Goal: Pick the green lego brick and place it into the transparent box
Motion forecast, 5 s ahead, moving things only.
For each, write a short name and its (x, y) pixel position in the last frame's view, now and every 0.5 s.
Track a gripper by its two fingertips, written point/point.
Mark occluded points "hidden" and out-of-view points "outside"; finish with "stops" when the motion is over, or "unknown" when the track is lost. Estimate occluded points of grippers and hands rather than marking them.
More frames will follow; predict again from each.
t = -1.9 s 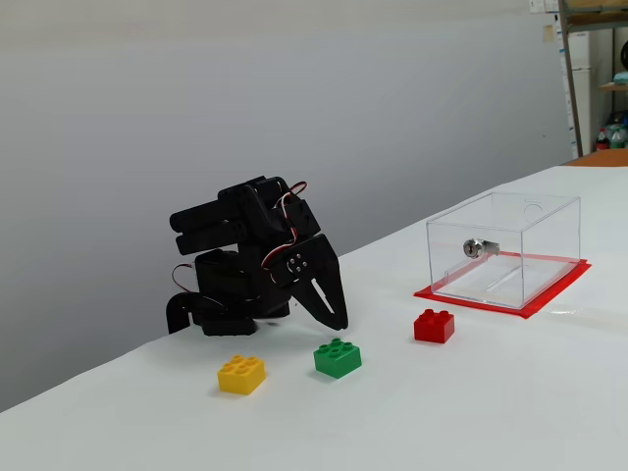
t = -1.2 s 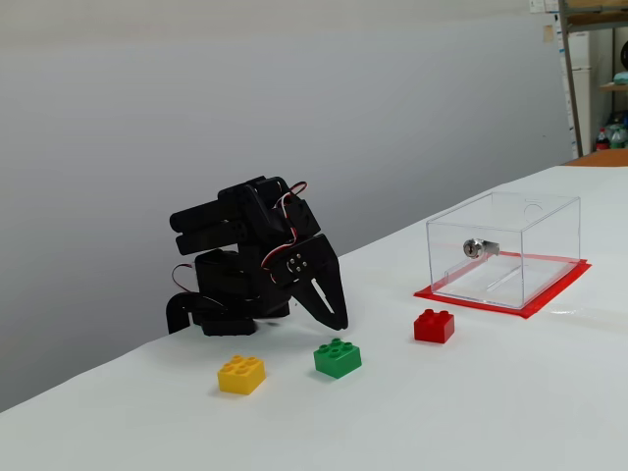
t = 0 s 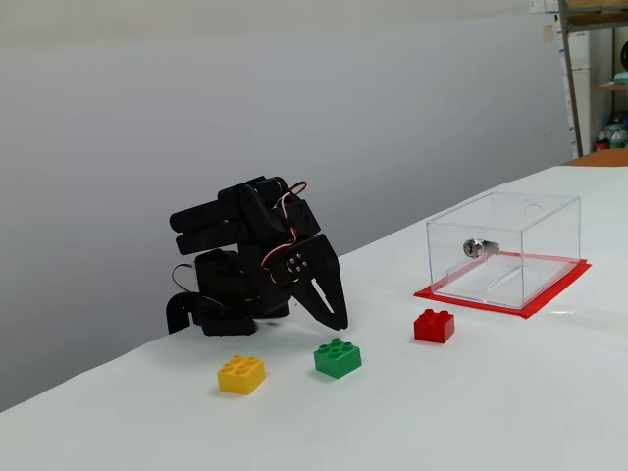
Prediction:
gripper: (342, 328)/(342, 328) (342, 328)/(342, 328) (343, 326)/(343, 326) (344, 294)/(344, 294) (337, 280)/(337, 280) (315, 304)/(315, 304) (332, 322)/(332, 322) (344, 320)/(317, 332) (342, 333)/(302, 355) (352, 345)/(313, 368) (351, 355)/(312, 379)

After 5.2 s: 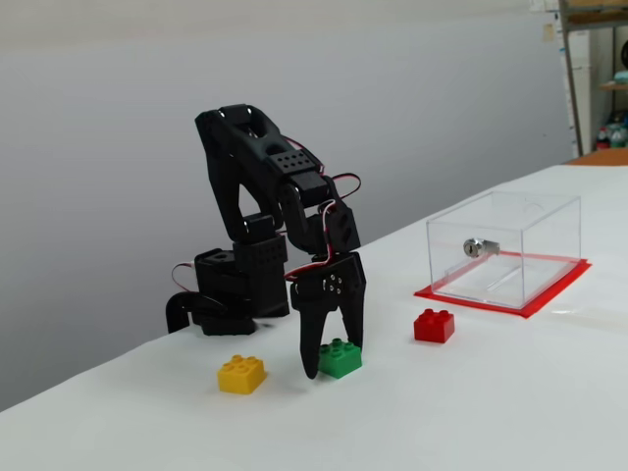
green lego brick: (338, 358) (338, 358) (337, 351) (345, 285) (352, 209) (380, 196) (407, 184) (445, 178) (481, 182) (495, 214) (500, 257)
gripper: (354, 359)/(314, 383) (355, 362)/(323, 381) (350, 362)/(330, 372) (362, 301)/(338, 309) (373, 222)/(353, 231) (403, 191)/(396, 200) (410, 190)/(411, 197) (448, 183)/(454, 189) (472, 186)/(481, 192) (482, 194)/(497, 203) (480, 192)/(505, 207)

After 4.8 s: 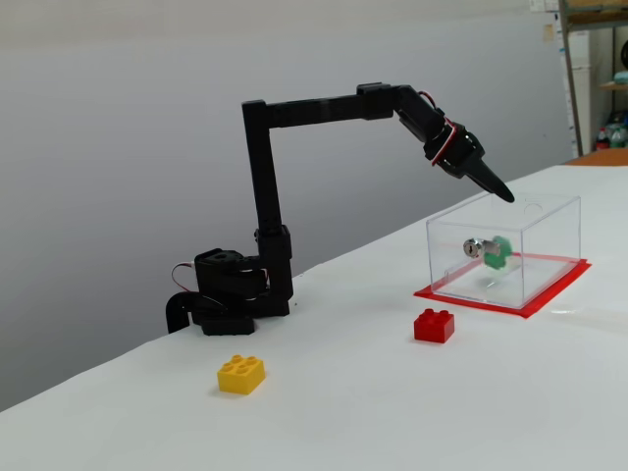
green lego brick: (498, 253) (505, 264) (512, 274) (515, 279) stops
gripper: (480, 192)/(505, 207) (481, 193)/(501, 206) (465, 167)/(465, 167) (419, 185)/(419, 185) (382, 217)/(382, 217) (357, 252)/(357, 252) (352, 288)/(352, 288) (344, 327)/(344, 327) (335, 331)/(335, 331) stops

